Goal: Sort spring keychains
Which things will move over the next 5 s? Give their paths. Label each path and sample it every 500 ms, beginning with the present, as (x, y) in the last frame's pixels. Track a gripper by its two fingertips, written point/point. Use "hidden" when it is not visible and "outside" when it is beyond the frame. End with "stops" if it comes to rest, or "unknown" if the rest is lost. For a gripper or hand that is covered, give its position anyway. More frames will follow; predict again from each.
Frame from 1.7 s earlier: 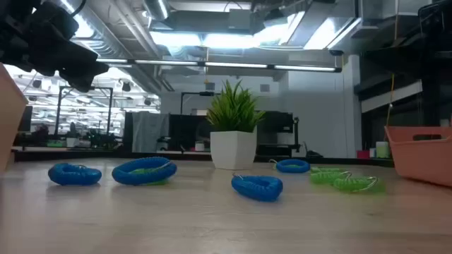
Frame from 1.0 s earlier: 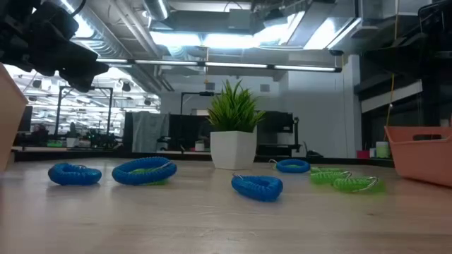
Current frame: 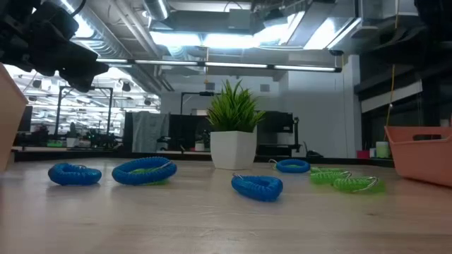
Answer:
robot's right gripper: (366, 60)/(366, 60) (339, 50)/(338, 50) (316, 76)/(314, 76) (294, 73)/(293, 73) (298, 102)/(297, 102) (296, 138)/(295, 138) (292, 156)/(291, 156) (280, 152)/(278, 150) (296, 161)/(291, 155) (305, 176)/(297, 169) (306, 178)/(301, 175)

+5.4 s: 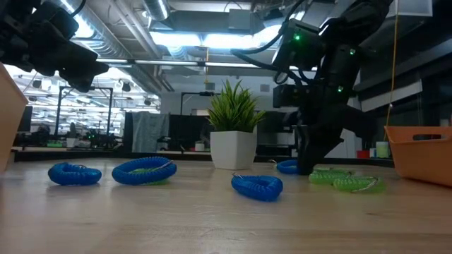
blue spring keychain: (293, 167) (292, 152) (299, 116) (316, 64) (339, 32) (370, 5) (419, 16) (441, 64) hidden hidden hidden
robot's right gripper: (303, 177)/(302, 176) (299, 168)/(299, 168) (306, 108)/(305, 108) (336, 55)/(336, 55) outside/(333, 1) outside outside outside outside outside outside

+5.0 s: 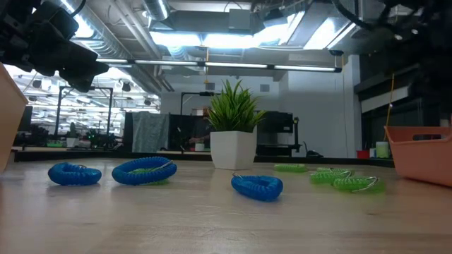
green spring keychain: (291, 168) (291, 168) (291, 168) (291, 168) (291, 168) (294, 168) (297, 168) (280, 139) (259, 103) (237, 66) (237, 52)
green spring keychain: (335, 172) (335, 172) (335, 172) (335, 172) (335, 172) (335, 172) (335, 173) (343, 174) (353, 175) (363, 176) (363, 176)
robot's right gripper: outside (381, 62)/(373, 78) (314, 70)/(306, 78) (290, 133)/(292, 132) (295, 161)/(298, 158) (298, 173)/(301, 169) (303, 175)/(303, 175) (308, 175)/(308, 174) (292, 136)/(291, 136) (240, 70)/(240, 71) (240, 61)/(240, 62)

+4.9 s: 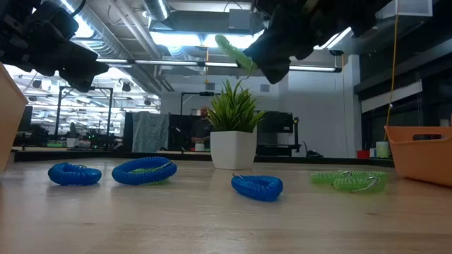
green spring keychain: (236, 53) (242, 47) (232, 35) (226, 52) (230, 49) (224, 55) (222, 63) (194, 42) hidden (51, 4) (8, 10)
robot's left gripper: (108, 69)/(97, 59) (115, 30)/(107, 14) (130, 43)/(124, 25) (188, 26)/(188, 5) (228, 42)/(233, 20) (219, 63)/(224, 49) (221, 57)/(221, 55) (193, 41)/(194, 39) outside (37, 3)/outside outside
robot's right gripper: (240, 61)/(240, 62) (246, 56)/(245, 57) (235, 45)/(235, 46) (230, 59)/(230, 60) (228, 57)/(229, 57) (228, 56)/(229, 57) (231, 61)/(232, 63) (232, 59)/(232, 64) (235, 64)/(234, 69) stops

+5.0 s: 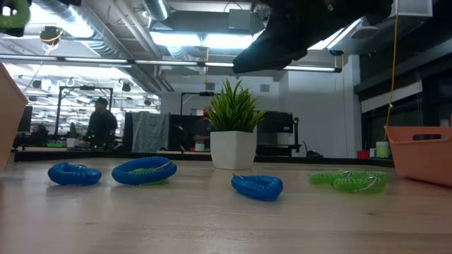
robot's left gripper: outside outside outside outside outside (25, 58)/(23, 47) (141, 53)/(141, 50) (169, 64)/(169, 64) (188, 55)/(188, 55) (194, 84)/(194, 84) (210, 104)/(210, 104)
robot's right gripper: (235, 65)/(235, 70) (238, 69)/(237, 73) (238, 69)/(237, 73) (238, 68)/(236, 73) (239, 65)/(237, 72) (249, 56)/(240, 66) (293, 77)/(277, 87) (313, 97)/(298, 107) (323, 111)/(311, 117) (319, 114)/(307, 120) (320, 113)/(309, 121)

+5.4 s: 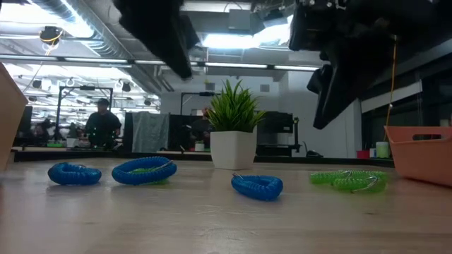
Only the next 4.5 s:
green spring keychain: (331, 178) (325, 176) (325, 177) (325, 178) (320, 177) (313, 176) (290, 163) (248, 131) (216, 100) (195, 77)
robot's left gripper: (189, 78)/(189, 78) (164, 25)/(164, 25) (140, 58)/(140, 58) (140, 59)/(140, 59) (140, 60)/(140, 60) (142, 61)/(142, 61) (147, 62)/(147, 62) (146, 72)/(149, 59) (164, 84)/(174, 61) (174, 79)/(184, 56)
robot's right gripper: (328, 121)/(318, 128) (337, 176)/(325, 173) (335, 174)/(323, 172) (320, 162)/(310, 158) (330, 179)/(319, 174) (319, 179)/(316, 178) (287, 164)/(285, 164) (242, 123)/(242, 123) (217, 100)/(217, 100) (199, 78)/(199, 77)

